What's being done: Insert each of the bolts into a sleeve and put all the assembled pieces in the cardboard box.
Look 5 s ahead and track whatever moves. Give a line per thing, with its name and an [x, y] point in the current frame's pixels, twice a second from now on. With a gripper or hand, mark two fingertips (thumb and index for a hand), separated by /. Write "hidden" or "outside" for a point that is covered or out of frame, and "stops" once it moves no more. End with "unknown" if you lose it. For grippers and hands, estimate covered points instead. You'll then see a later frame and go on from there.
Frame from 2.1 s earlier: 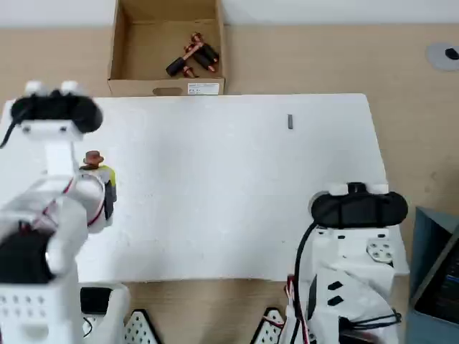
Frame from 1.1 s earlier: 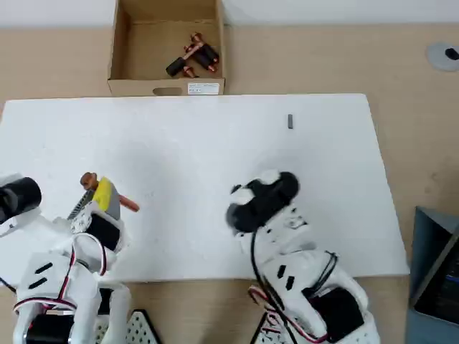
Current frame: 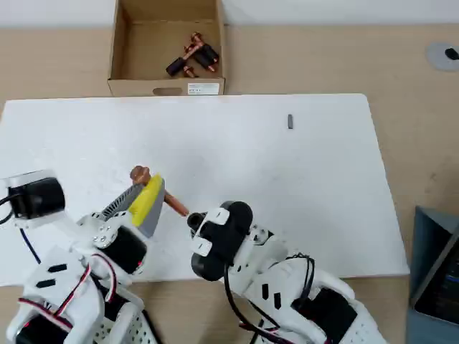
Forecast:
copper bolt: [158, 191] [171, 196] [188, 216] [185, 222] [193, 227] [212, 219] [234, 202] hidden hidden hidden hidden
left gripper: [143, 183]/[159, 176] [157, 186]/[173, 181] [176, 205]/[196, 204] [172, 212]/[194, 211] [166, 218]/[195, 220] [141, 215]/[165, 217] [103, 204]/[112, 204] [98, 212]/[104, 212] [103, 224]/[110, 224] stops
right gripper: [191, 230]/[205, 214] [189, 226]/[203, 210] [189, 226]/[202, 210] [185, 230]/[199, 214] [188, 231]/[201, 214] [203, 223]/[217, 207] [226, 210]/[241, 197] [232, 178]/[247, 167] [223, 136]/[238, 126] [196, 72]/[209, 61] [191, 64]/[202, 53]

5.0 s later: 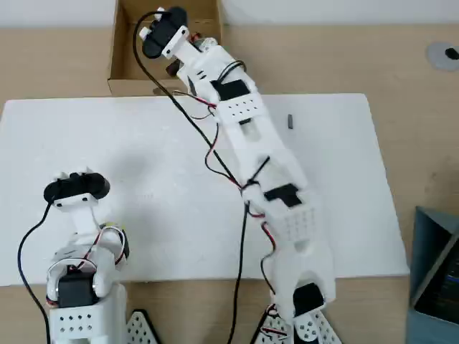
right gripper: [191, 64]/[202, 53] [188, 62]/[203, 47] [184, 61]/[204, 42] [197, 55]/[216, 37] [256, 54]/[277, 37] [315, 95]/[341, 83] [304, 134]/[328, 122] [293, 173]/[315, 161] [282, 211]/[301, 200] [283, 214]/[298, 205] [283, 214]/[298, 205]

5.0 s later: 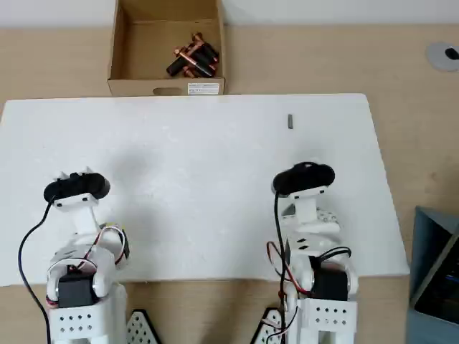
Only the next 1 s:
human hand: outside [451, 313]/[423, 336] [445, 285]/[420, 333]

